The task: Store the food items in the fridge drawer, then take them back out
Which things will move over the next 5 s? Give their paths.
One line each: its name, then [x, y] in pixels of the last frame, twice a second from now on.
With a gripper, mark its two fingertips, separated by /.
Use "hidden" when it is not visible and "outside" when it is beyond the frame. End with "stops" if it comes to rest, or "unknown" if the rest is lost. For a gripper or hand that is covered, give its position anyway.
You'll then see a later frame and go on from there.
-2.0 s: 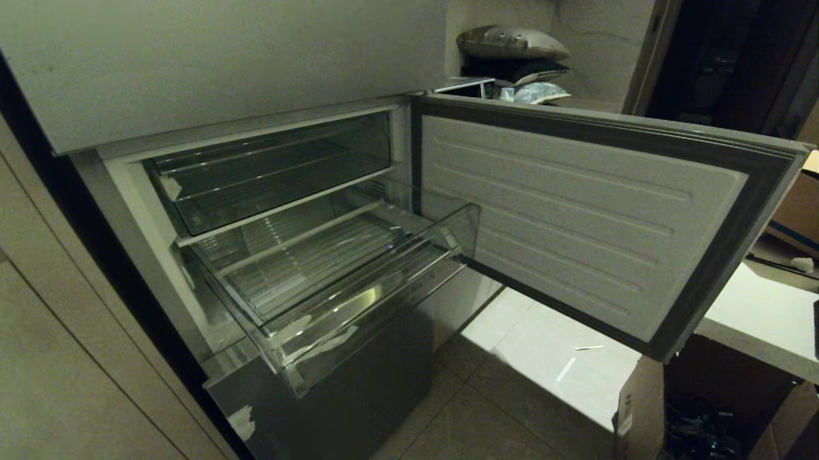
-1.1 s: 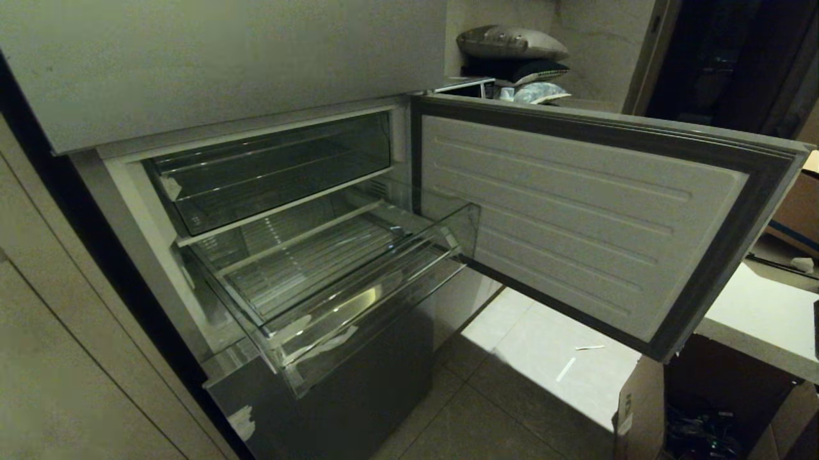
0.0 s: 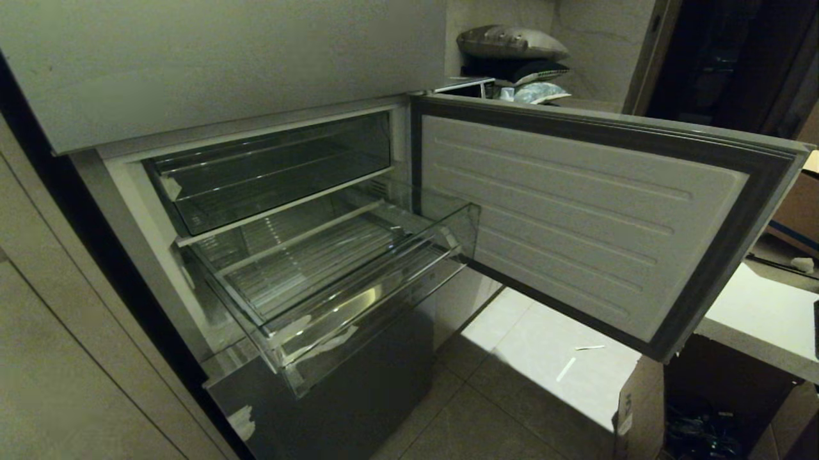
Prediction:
clear plastic fridge drawer: [335, 273] [335, 273] [335, 273] [335, 273] [335, 273] [335, 273] [334, 274] [332, 275] [405, 267] [522, 272] [616, 285]

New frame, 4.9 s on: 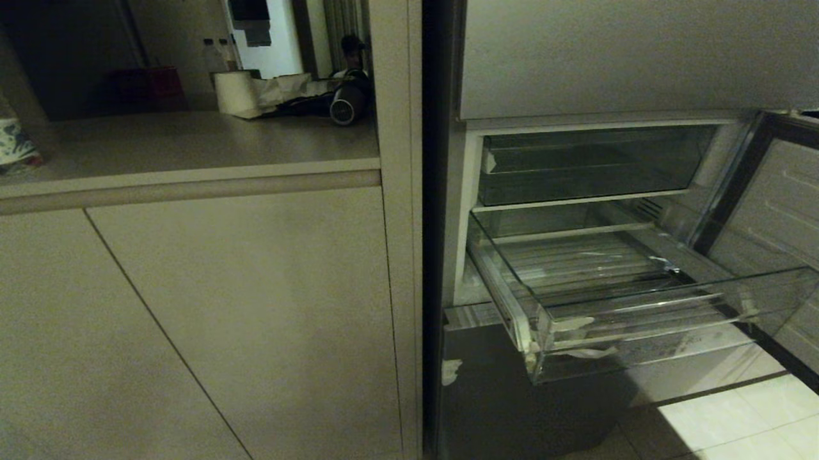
green bell pepper: hidden hidden [791, 253] [699, 226] [638, 231] [606, 268] [594, 267] [582, 265] [570, 262] [504, 252] [403, 250]
clear plastic fridge drawer: [614, 285] [622, 286] [622, 286] [622, 286] [622, 286] [622, 286] [622, 286] [622, 286] [612, 285] [537, 273] [423, 267]
black robot gripper: outside outside [758, 226]/[743, 243] [664, 207]/[658, 222] [609, 204]/[613, 217] outside outside outside outside outside outside

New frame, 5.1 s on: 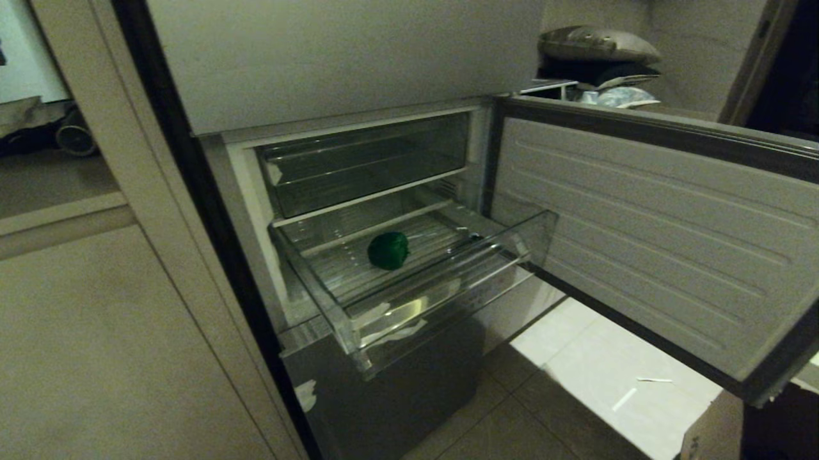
green bell pepper: [388, 250] [278, 267] [268, 268] stops
clear plastic fridge drawer: [407, 266] [289, 283] [279, 284] stops

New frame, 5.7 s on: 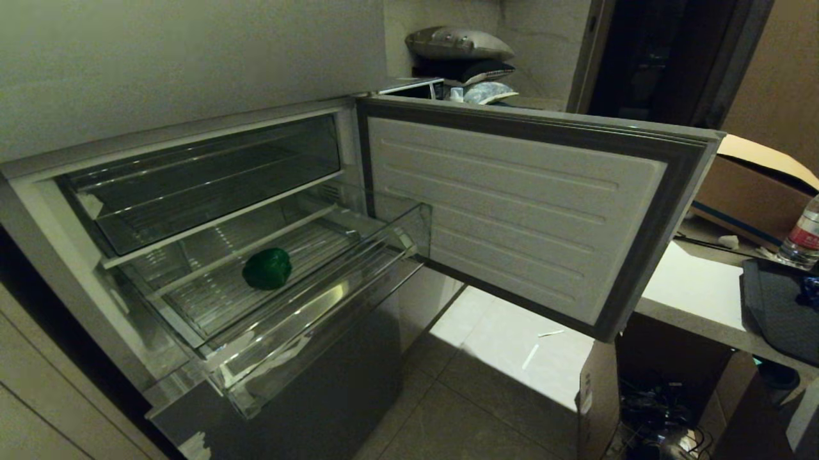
green bell pepper: [267, 268] [267, 268] [267, 268] [267, 268] [267, 268] [267, 268] [267, 268] [267, 268] [267, 268] [267, 268] [320, 258]
clear plastic fridge drawer: [278, 284] [278, 284] [278, 284] [278, 284] [278, 284] [278, 284] [278, 284] [278, 284] [278, 284] [278, 284] [337, 274]

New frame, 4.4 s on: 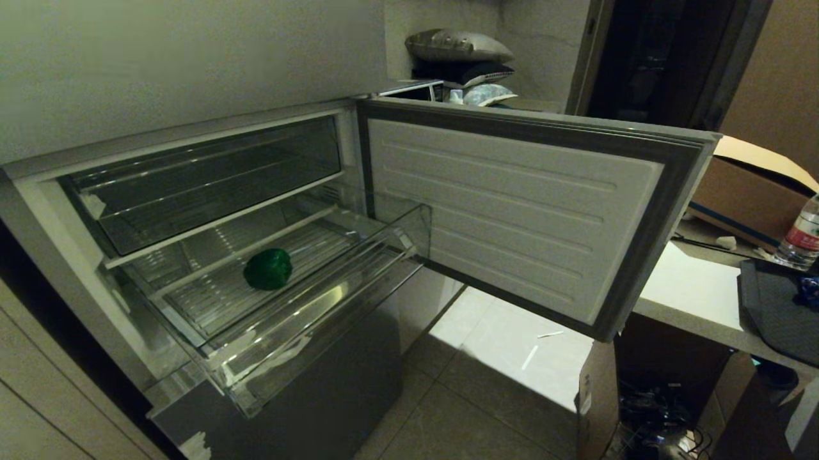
green bell pepper: [267, 268] [307, 261] [403, 252] [503, 258] [597, 272] [637, 277] stops
round orange-brown food item: hidden hidden hidden hidden hidden hidden hidden [764, 257] [692, 323] [650, 342] [627, 338]
clear plastic fridge drawer: [278, 284] [322, 276] [424, 269] [534, 277] [639, 295] [683, 302] stops
black robot gripper: outside outside outside outside outside outside outside [719, 241]/[741, 248] [691, 232]/[709, 237] [714, 255]/[727, 258] outside

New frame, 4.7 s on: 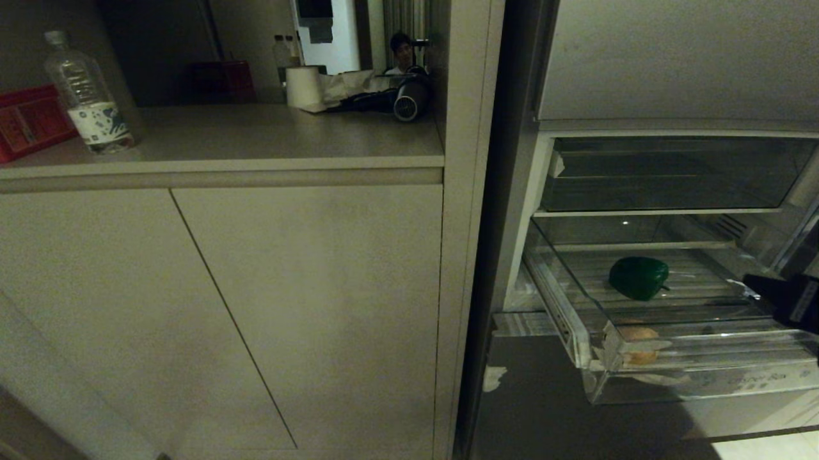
green bell pepper: [637, 277] [637, 277] [637, 277] [630, 269] [612, 250] [592, 227] [580, 213] stops
round orange-brown food item: [635, 342] [619, 335] [612, 332] [603, 323] [585, 296] [564, 261] [551, 243] stops
clear plastic fridge drawer: [683, 302] [683, 302] [683, 302] [675, 294] [658, 272] [642, 249] [634, 236] stops
black robot gripper: [743, 279]/[754, 281] outside [760, 387]/[765, 390] [733, 356]/[738, 357] [691, 310]/[695, 311] [643, 271]/[648, 273] [626, 252]/[630, 254] [620, 254]/[625, 255] [689, 291]/[693, 295] outside outside

